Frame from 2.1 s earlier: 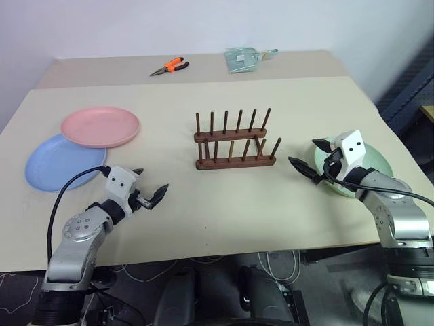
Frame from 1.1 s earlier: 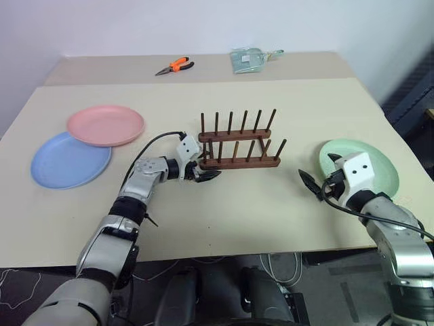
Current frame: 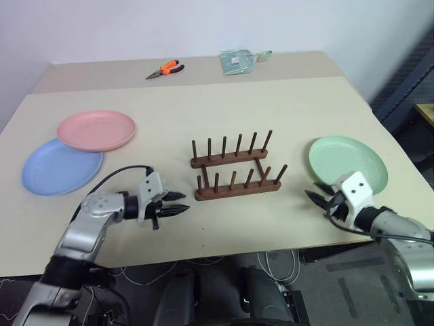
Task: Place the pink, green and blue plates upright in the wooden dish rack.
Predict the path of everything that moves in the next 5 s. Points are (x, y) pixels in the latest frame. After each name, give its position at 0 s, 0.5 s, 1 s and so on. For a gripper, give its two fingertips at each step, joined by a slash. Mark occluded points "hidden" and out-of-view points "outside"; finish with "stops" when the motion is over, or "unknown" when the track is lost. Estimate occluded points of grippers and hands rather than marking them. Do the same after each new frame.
wooden dish rack: (235, 170) (236, 159) (235, 145) stops
pink plate: (96, 130) (101, 130) (104, 130) (105, 128) (106, 126) (154, 104) (214, 77) (243, 71) (272, 79) (282, 99) (278, 117)
green plate: (348, 166) (351, 168) (351, 170) (354, 171) (356, 173) (355, 171) stops
blue plate: (62, 165) (67, 163) (69, 163) (70, 160) (71, 158) (68, 159) stops
left gripper: (186, 196)/(190, 206) (198, 192)/(199, 194) (205, 170)/(207, 173) (117, 129)/(137, 132) (94, 134)/(97, 141) (136, 112)/(138, 118) (185, 87)/(188, 91) (207, 87)/(214, 95) (211, 120)/(225, 140) (219, 138)/(234, 164) (222, 144)/(238, 169)
right gripper: (304, 190)/(314, 182) (281, 184)/(284, 181) (266, 167)/(271, 164) (245, 181)/(270, 161) (237, 186)/(254, 162) (239, 153)/(252, 140) (242, 113)/(248, 111) (247, 105)/(251, 107) (265, 107)/(271, 108) (274, 115)/(288, 111) (292, 145)/(316, 130)

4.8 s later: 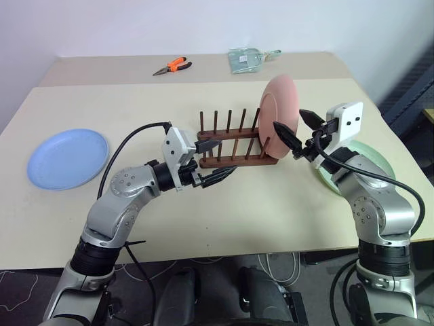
green plate: (355, 168) (355, 168) (365, 165) (300, 77) (256, 71) (243, 106) (245, 117) (250, 117) (248, 117) (245, 117) (240, 117)
blue plate: (67, 160) (67, 160) (66, 160) (69, 158) (69, 158) (67, 160) (67, 160) (71, 156) (107, 129) (150, 95) (188, 62)
left gripper: (222, 141)/(237, 166) (223, 148)/(238, 173) (227, 152)/(241, 177) (203, 142)/(219, 164) (194, 141)/(210, 161) (190, 140)/(208, 162) (146, 141)/(164, 156) (71, 168)/(76, 175) (69, 131)/(72, 137) (86, 79)/(89, 83) (62, 40)/(67, 43)
right gripper: (273, 122)/(299, 109) (319, 180)/(340, 161) (336, 175)/(342, 171) (293, 78)/(301, 77) (256, 65)/(263, 65) (246, 77)/(259, 76) (233, 85)/(252, 69) (185, 140)/(201, 102) (178, 141)/(190, 114) (181, 129)/(189, 120) (184, 113)/(187, 120)

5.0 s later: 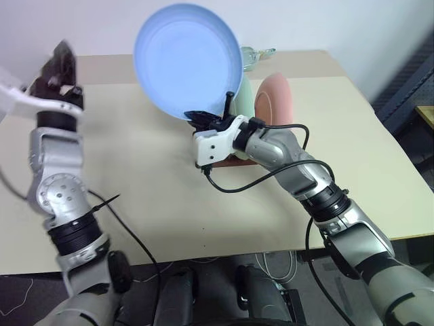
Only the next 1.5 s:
blue plate: (188, 62) (195, 82) (201, 102) (207, 117)
left gripper: (62, 40)/(67, 43) (97, 79)/(106, 85) (131, 118)/(146, 126) (159, 149)/(177, 159)
right gripper: (184, 113)/(187, 120) (186, 103)/(196, 108) (188, 94)/(205, 96) (189, 83)/(211, 79)

